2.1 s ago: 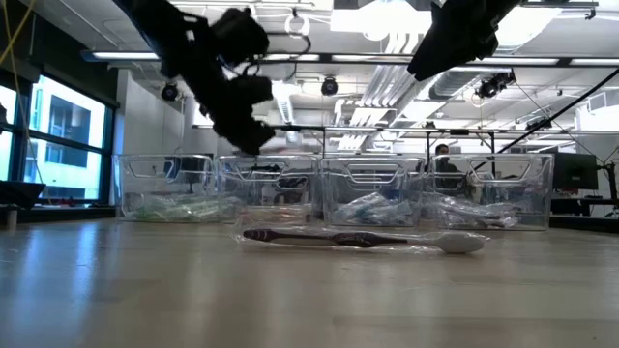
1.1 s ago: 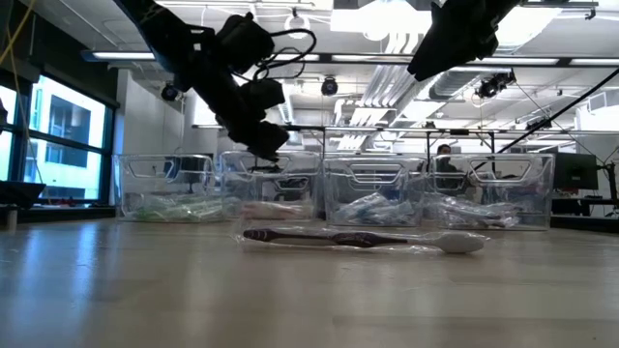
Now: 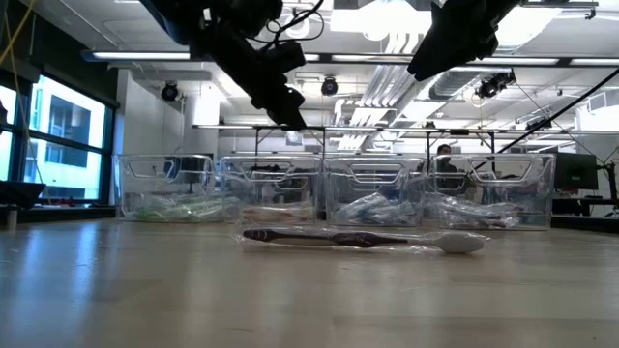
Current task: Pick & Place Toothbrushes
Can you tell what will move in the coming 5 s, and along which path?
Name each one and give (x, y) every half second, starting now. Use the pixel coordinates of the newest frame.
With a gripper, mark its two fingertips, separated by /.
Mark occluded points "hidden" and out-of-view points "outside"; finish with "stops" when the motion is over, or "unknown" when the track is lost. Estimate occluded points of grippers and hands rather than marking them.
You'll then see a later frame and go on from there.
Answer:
robot's left gripper: (297, 120)/(303, 126) (297, 124)/(302, 131) (310, 111)/(313, 118) (335, 77)/(335, 87) (312, 48)/(308, 55) (281, 49)/(271, 57) (279, 48)/(268, 55) (264, 69)/(248, 76) (266, 98)/(248, 104) (289, 114)/(268, 120) (285, 159)/(262, 166)
robot's right gripper: (411, 73)/(418, 78) (411, 73)/(418, 78) (411, 73)/(418, 78) (411, 73)/(418, 78) (413, 75)/(420, 80) (412, 74)/(419, 79) (412, 74)/(418, 79) (413, 73)/(418, 80) (407, 63)/(411, 73) (405, 63)/(409, 73) (403, 77)/(407, 85)

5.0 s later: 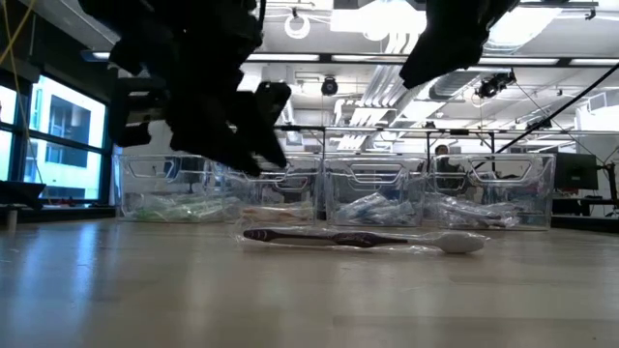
wrapped purple toothbrush: (364, 240) (364, 240) (359, 235) (359, 234) (364, 236) (353, 144) (337, 28) hidden hidden hidden hidden
robot's left gripper: (285, 159)/(262, 166) (276, 201)/(252, 210) (284, 233)/(261, 241) (289, 234)/(270, 241) (285, 237)/(283, 238) (311, 183)/(310, 183) (321, 52)/(320, 51) outside outside outside outside
robot's right gripper: (403, 77)/(407, 85) (402, 85)/(406, 92) (402, 85)/(406, 92) (402, 85)/(406, 92) (402, 85)/(406, 92) (426, 45)/(422, 68) outside outside outside outside outside

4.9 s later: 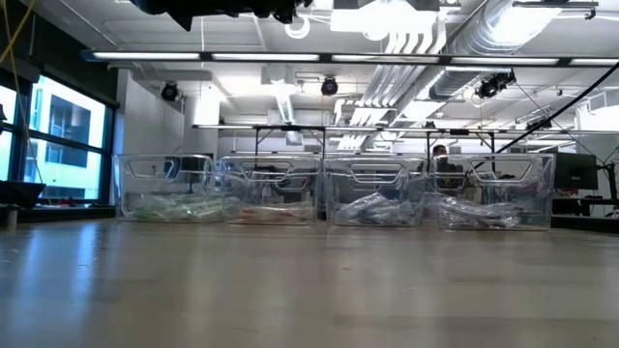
wrapped purple toothbrush: hidden (352, 2) (409, 42) (438, 103) (457, 167) (471, 207) stops
robot's left gripper: outside outside outside (287, 5)/outside (286, 8)/(273, 2) (286, 9)/(273, 3) (285, 16)/(274, 12) (284, 20)/(272, 15) (285, 21)/(274, 15) (288, 22)/(279, 18) (285, 21)/(283, 20)
robot's right gripper: outside outside (419, 14)/(420, 15) (461, 105)/(462, 105) (480, 141)/(482, 141) (472, 148)/(488, 148) (437, 123)/(452, 127) (349, 20)/(355, 36) (348, 13)/(353, 30) (349, 14)/(353, 29) (351, 23)/(351, 23)

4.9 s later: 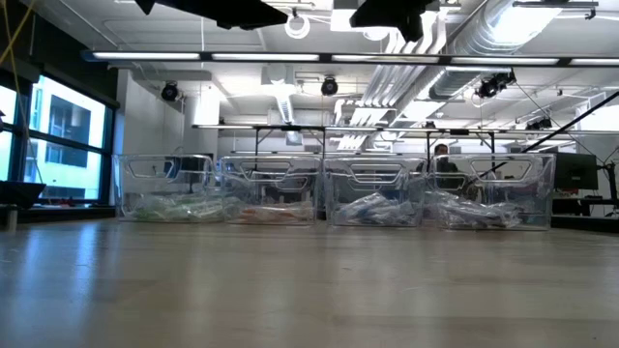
robot's left gripper: (285, 20)/(283, 19) (284, 20)/(284, 20) (281, 27)/(281, 27) (270, 14)/(270, 14) outside outside outside outside (150, 36)/(150, 36) (169, 74)/(169, 74) (167, 104)/(167, 104)
robot's right gripper: (351, 23)/(351, 23) (351, 23)/(351, 23) (351, 22)/(351, 23) outside outside outside outside outside outside (504, 16)/(503, 17) (502, 19)/(502, 21)

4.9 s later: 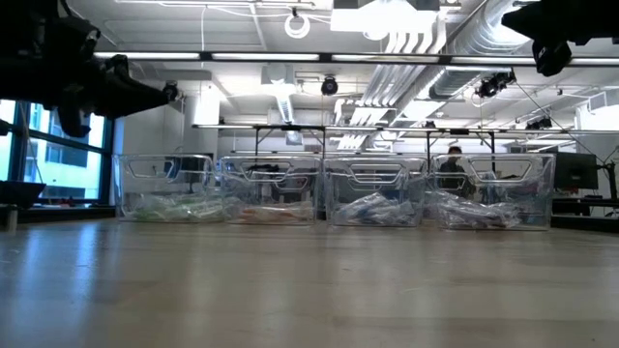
robot's right gripper: (502, 19)/(502, 21) (490, 27)/(490, 28) (479, 65)/(478, 66) (477, 92)/(476, 92) stops

